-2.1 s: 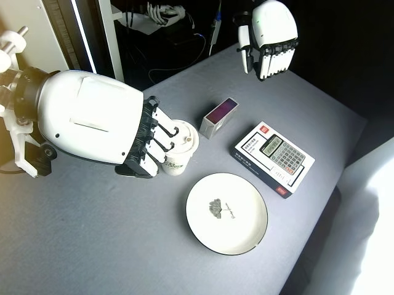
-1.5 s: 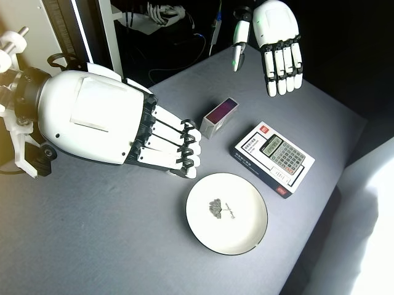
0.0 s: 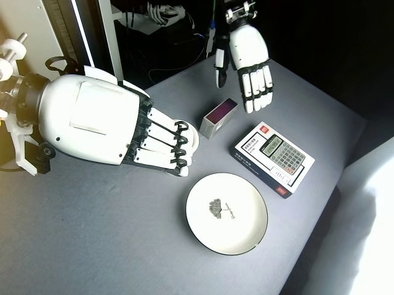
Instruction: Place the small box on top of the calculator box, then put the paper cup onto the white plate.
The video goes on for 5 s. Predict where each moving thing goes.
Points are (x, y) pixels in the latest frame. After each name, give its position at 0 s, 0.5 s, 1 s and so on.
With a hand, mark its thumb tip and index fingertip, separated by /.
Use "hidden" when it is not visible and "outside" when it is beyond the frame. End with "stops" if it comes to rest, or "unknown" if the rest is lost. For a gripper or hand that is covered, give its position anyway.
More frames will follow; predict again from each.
small box with purple side: (219, 118) (219, 118) (217, 116) (212, 111) (229, 116) (247, 120) (257, 130) (267, 137) (267, 141) stops
left robot hand: (150, 103)/(188, 134) (151, 99)/(192, 131) (151, 97)/(193, 129) (151, 98)/(188, 130) (151, 98)/(188, 131) (151, 98)/(188, 131) (151, 98)/(188, 130) (153, 98)/(190, 130) (160, 96)/(199, 126) (171, 89)/(220, 110) (178, 88)/(230, 103)
right robot hand: (220, 87)/(249, 112) (216, 94)/(238, 119) (214, 98)/(230, 122) (215, 100)/(227, 119) (233, 103)/(247, 121) (251, 106)/(266, 124) (263, 115)/(277, 136) (269, 124)/(283, 148) (253, 129)/(285, 157) (246, 116)/(293, 146) (241, 95)/(294, 124)

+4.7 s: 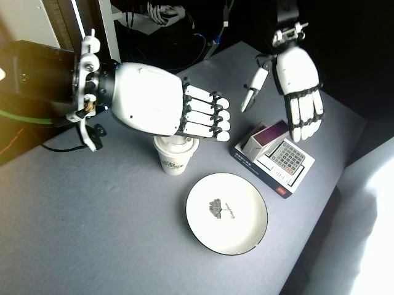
white paper cup with lid: (176, 147) (176, 147) (176, 147) (176, 147) (176, 147) (176, 147) (174, 146) (173, 145) (203, 143) (242, 165) (240, 188)
left robot hand: (175, 86)/(228, 104) (180, 90)/(231, 103) (177, 105)/(225, 116) (173, 118)/(221, 129) (170, 125)/(220, 136) (170, 128)/(217, 137) (170, 132)/(209, 138) (170, 133)/(208, 138) (200, 129)/(239, 133) (235, 153)/(281, 167) (230, 178)/(276, 198)
right robot hand: (243, 111)/(297, 141) (241, 84)/(292, 112) (222, 69)/(260, 99) (210, 59)/(239, 91) (206, 56)/(232, 91) stops

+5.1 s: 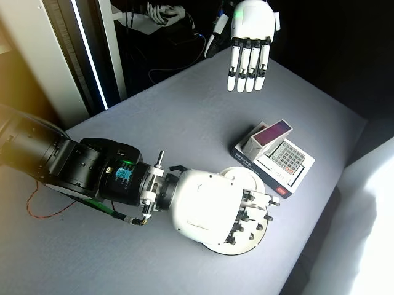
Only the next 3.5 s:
white paper cup with lid: (238, 193) (239, 197) (245, 199) stops
left robot hand: (227, 183)/(273, 203) (222, 186)/(275, 210) (226, 183)/(281, 218) (229, 181)/(292, 224) (216, 167)/(278, 214) (174, 158)/(243, 204) (134, 144)/(207, 180) (111, 131)/(186, 152)

